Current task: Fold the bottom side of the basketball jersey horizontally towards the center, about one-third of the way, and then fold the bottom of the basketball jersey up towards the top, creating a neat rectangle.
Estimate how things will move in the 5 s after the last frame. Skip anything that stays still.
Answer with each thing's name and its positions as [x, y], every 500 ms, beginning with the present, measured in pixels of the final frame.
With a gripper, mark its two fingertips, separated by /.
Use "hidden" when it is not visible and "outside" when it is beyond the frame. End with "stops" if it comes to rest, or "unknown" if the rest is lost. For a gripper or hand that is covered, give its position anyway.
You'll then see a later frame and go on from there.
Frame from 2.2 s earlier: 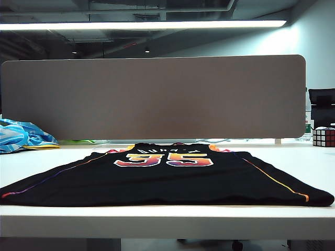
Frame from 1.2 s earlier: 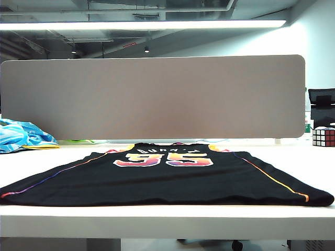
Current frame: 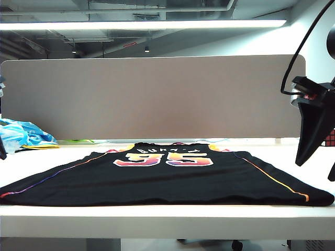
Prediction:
black basketball jersey: [167, 174] [167, 174] [167, 174] [166, 174] [164, 175] [166, 162] [167, 157] [167, 168] [167, 169] stops
robot's left gripper: outside/[5, 160] outside outside/[14, 185] outside/[22, 181] [5, 197]/[6, 196] outside [55, 74]/[56, 74] [75, 123]/[103, 103] [33, 153]/[69, 136] [19, 187]/[58, 167] [46, 180]/[51, 178]
robot's right gripper: [297, 165]/[329, 179] [297, 165]/[332, 180] [296, 176]/[332, 192] [273, 177]/[305, 199] [290, 195]/[292, 196] outside [300, 85]/[301, 86] [247, 116]/[276, 126] [275, 130]/[303, 145] [277, 164]/[308, 183] [291, 179]/[295, 181]

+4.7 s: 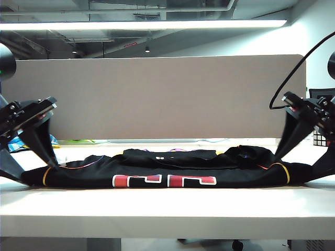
black basketball jersey: [167, 169] [171, 172] [172, 150] [177, 144] [177, 158] [177, 164] stops
robot's left gripper: [33, 186]/[58, 171] [44, 171]/[45, 170] [19, 105]/[20, 104] [62, 99]/[63, 99] [88, 133]/[103, 126] [82, 91]/[87, 88] [37, 17]/[38, 16] outside outside outside outside
robot's right gripper: [275, 164]/[305, 183] [295, 176]/[297, 177] outside [283, 104]/[284, 105] [250, 117]/[271, 130] [259, 71]/[277, 85] outside outside outside outside outside

